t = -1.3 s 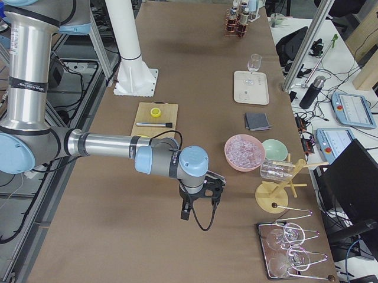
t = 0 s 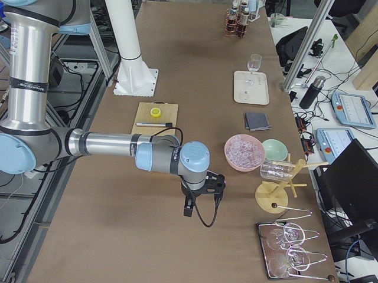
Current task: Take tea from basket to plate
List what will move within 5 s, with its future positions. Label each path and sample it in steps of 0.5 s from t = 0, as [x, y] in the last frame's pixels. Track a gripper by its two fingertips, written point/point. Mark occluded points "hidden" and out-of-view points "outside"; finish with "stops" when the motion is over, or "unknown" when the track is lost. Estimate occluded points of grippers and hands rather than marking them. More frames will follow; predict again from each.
tea bottle with white cap: [243, 23] [243, 23] [243, 23] [243, 23] [243, 23] [243, 23] [241, 22] [240, 22] [239, 23] [237, 25] [232, 38]
copper wire basket: [236, 21] [236, 21] [236, 21] [236, 21] [236, 21] [236, 20] [235, 20] [234, 19] [233, 19] [231, 21] [226, 33]
tea bottle with white cap: [232, 19] [232, 19] [232, 19] [232, 19] [232, 19] [231, 18] [230, 17] [229, 17] [228, 17] [226, 19] [220, 31]
tea bottle with white cap: [242, 16] [242, 16] [242, 16] [242, 15] [242, 15] [242, 15] [241, 14] [240, 13] [240, 13] [239, 14] [234, 26]
robot's left gripper: outside outside outside outside outside outside outside outside outside outside [237, 5]/[234, 5]
robot's right gripper: [194, 190]/[189, 211] [195, 188]/[191, 210] [194, 190]/[190, 211] [194, 189]/[190, 211] [194, 189]/[190, 211] [196, 188]/[192, 210] [197, 185]/[194, 207] stops

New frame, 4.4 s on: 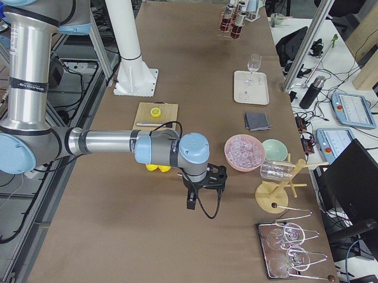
tea bottle with white cap: [238, 24] [233, 36] [228, 49] [220, 64] [214, 71] [210, 77] stops
copper wire basket: [232, 19] [227, 31] [221, 44] [212, 58] [207, 65] [203, 70] stops
tea bottle with white cap: [227, 17] [221, 29] [215, 41] [207, 56] [201, 62] [197, 67] stops
tea bottle with white cap: [240, 13] [235, 25] [229, 36] [221, 50] [216, 56] [212, 61] stops
robot's left gripper: outside [237, 3]/[234, 4] [230, 17]/[227, 17] [219, 33]/[216, 33] [212, 41]/[208, 41] [210, 45]/[207, 45] stops
robot's right gripper: [196, 183]/[193, 205] [196, 183]/[192, 205] [199, 182]/[196, 204] [203, 176]/[201, 198] [202, 171]/[201, 192] [208, 155]/[210, 175] [217, 130]/[226, 146] [225, 97]/[235, 111] [220, 77]/[229, 90] [212, 68]/[222, 79] [211, 65]/[222, 74]

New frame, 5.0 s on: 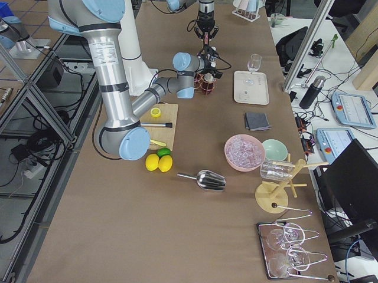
tea bottle with white cap: [209, 78] [209, 78] [211, 78] [212, 77] [209, 78] [208, 78] [210, 77] [212, 76] [216, 70] [223, 65] [232, 61]
robot's right gripper: [211, 65]/[222, 74] [210, 61]/[219, 69] [205, 61]/[215, 70] [207, 60]/[215, 66] [212, 62]/[217, 66] [212, 61]/[219, 66] [211, 62]/[218, 68] [213, 64]/[217, 67] [217, 58]/[220, 61] [227, 46]/[230, 50] [237, 43]/[241, 46]

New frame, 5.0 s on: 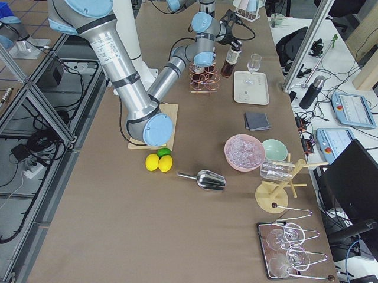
tea bottle with white cap: [231, 61] [252, 69] [254, 75] [254, 82] stops
copper wire basket: [204, 72] [204, 72] [205, 70] [206, 68] [211, 58] [220, 44] [230, 30] [236, 21] stops
tea bottle with white cap: [198, 71] [198, 71] [199, 68] [200, 66] [206, 57] [214, 44] [224, 30] [231, 21] stops
tea bottle with white cap: [210, 64] [211, 64] [213, 62] [215, 61] [220, 52] [228, 40] [237, 27] [241, 18] stops
robot's left gripper: [210, 47]/[207, 47] [210, 47]/[207, 47] [210, 47]/[207, 47] [212, 43]/[208, 43] [218, 33]/[214, 33] [228, 20]/[225, 20] [237, 6]/[234, 7] outside outside outside outside
robot's right gripper: [236, 42]/[240, 46] [258, 51]/[262, 55] [269, 61]/[273, 64] [260, 67]/[264, 71] [258, 69]/[262, 72] [254, 62]/[263, 71] [249, 51]/[257, 61] [245, 59]/[251, 70] [247, 75]/[250, 85] [236, 110]/[239, 122] [217, 142]/[218, 159]

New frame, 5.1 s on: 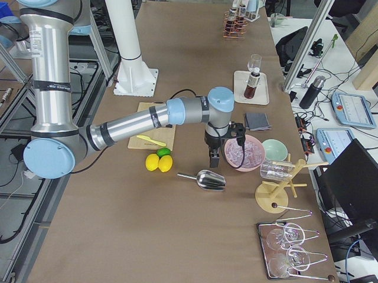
robot's left gripper: outside outside outside outside outside outside outside outside outside outside outside/[218, 0]
robot's right gripper: [211, 148]/[212, 166] [199, 166]/[199, 186] [198, 177]/[197, 197] [198, 182]/[196, 203] [197, 186]/[196, 206] [198, 186]/[196, 206] [198, 189]/[197, 210] stops

